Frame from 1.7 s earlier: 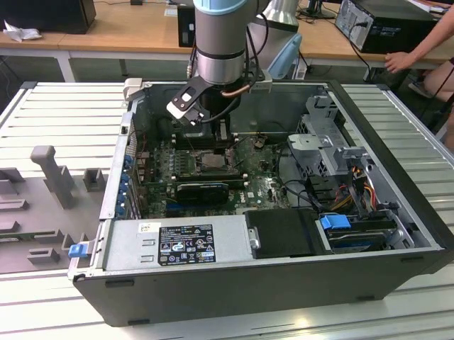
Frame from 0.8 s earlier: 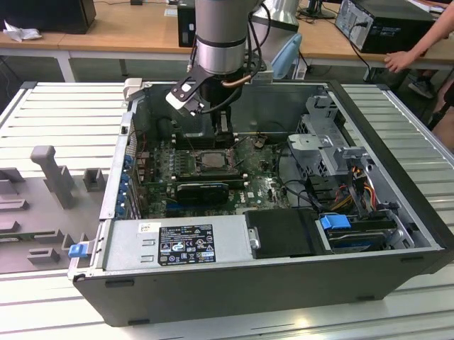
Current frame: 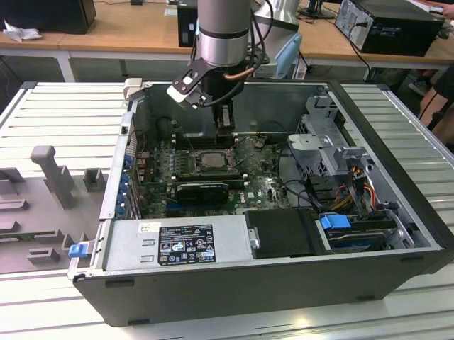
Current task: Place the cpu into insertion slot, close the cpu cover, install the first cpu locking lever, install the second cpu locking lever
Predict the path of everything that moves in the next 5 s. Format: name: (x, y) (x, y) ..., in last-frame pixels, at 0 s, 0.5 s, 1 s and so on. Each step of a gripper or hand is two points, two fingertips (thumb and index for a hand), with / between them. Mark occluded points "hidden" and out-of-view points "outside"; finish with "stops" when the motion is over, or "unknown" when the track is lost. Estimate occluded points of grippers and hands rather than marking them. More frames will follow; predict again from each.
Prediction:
human hand: (441, 8)/(443, 16) (439, 17)/(440, 25) (437, 26)/(437, 33) (435, 36)/(434, 42) (433, 45)/(431, 51) (433, 47)/(431, 53) (433, 46)/(431, 53) (433, 46)/(431, 52) (433, 45)/(430, 52) stops
gripper: (221, 144)/(221, 143) (223, 143)/(223, 143) (227, 136)/(227, 136) (229, 136)/(229, 135) (236, 135)/(236, 135) (241, 135)/(241, 135) (243, 136)/(243, 136) (244, 136)/(244, 136) stops

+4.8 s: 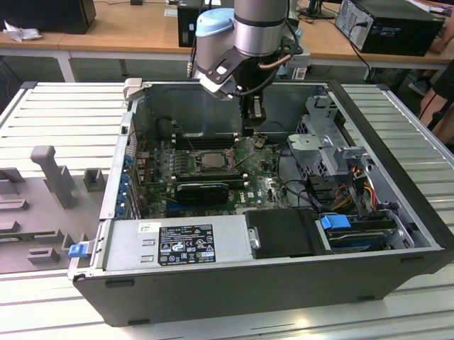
human hand: (433, 44)/(430, 51) (439, 42)/(437, 49) (446, 40)/(444, 46) (447, 35)/(445, 41) (441, 26)/(438, 33) (435, 18)/(432, 24) (429, 9)/(425, 15) (424, 2)/(420, 8) (424, 2)/(419, 8) (431, 10)/(427, 17) (445, 25)/(444, 33)
gripper: (247, 136)/(246, 136) (249, 137)/(249, 137) (255, 138)/(254, 138) (261, 141)/(260, 141) (261, 147)/(261, 147) (257, 147)/(257, 147) (256, 147)/(255, 147) (253, 148)/(253, 147) stops

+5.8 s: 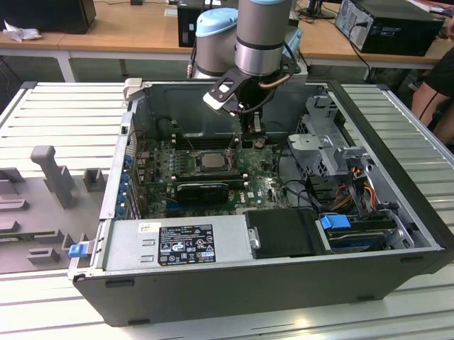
metal cpu locking lever: (235, 154) (234, 154) (233, 153) (231, 153) (229, 153) (226, 154) (223, 156) (220, 157) (218, 159) stops
human hand: (450, 30)/(450, 37) outside (420, 59)/(423, 66) (399, 64)/(402, 71) (382, 71)/(385, 77) (366, 75)/(369, 82) (350, 79)/(354, 86) (338, 64)/(339, 69) (326, 48)/(324, 53) (317, 36)/(312, 40) (317, 36)/(312, 40)
gripper: (246, 148)/(246, 148) (245, 148)/(244, 148) (242, 148)/(242, 148) (240, 148)/(240, 148) (234, 148)/(234, 148) (230, 150)/(230, 150) (224, 155)/(224, 154) (218, 156)/(218, 155) (216, 156)/(216, 156) stops

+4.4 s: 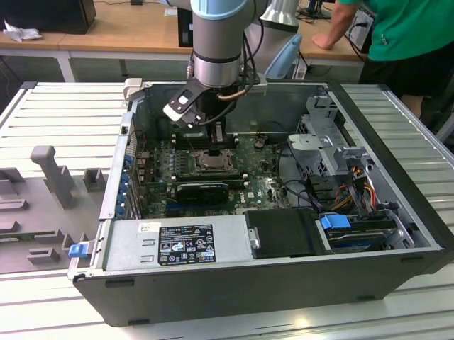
gripper: (214, 156)/(214, 156) (213, 155)/(213, 155) (214, 153)/(214, 153) (214, 150)/(214, 150) (214, 146)/(214, 145) (214, 142)/(214, 142) stops

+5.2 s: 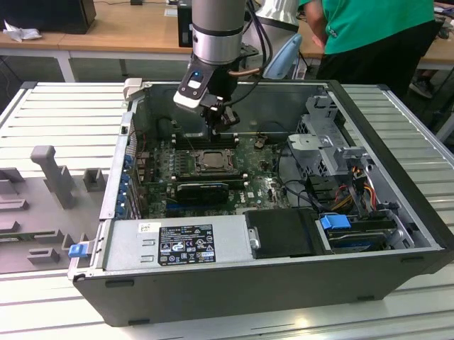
human hand: (317, 37)/(314, 41) (314, 32)/(310, 36) (311, 27)/(307, 31) (308, 21)/(303, 26) (304, 16)/(300, 21) outside outside outside outside outside outside

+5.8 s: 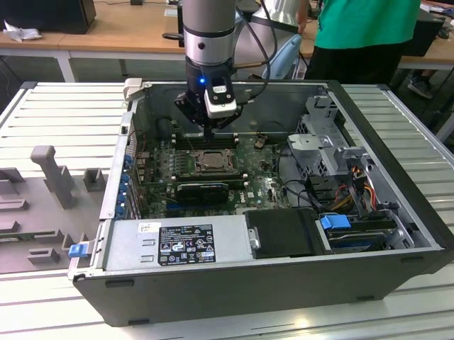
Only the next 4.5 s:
gripper: (209, 141)/(209, 141) (208, 141)/(208, 141) (208, 141)/(207, 141) (207, 141)/(207, 141) (205, 141)/(204, 141) (204, 141)/(203, 141) (203, 141)/(203, 141) (202, 141)/(202, 141) (198, 141)/(198, 141) (196, 142)/(196, 142)

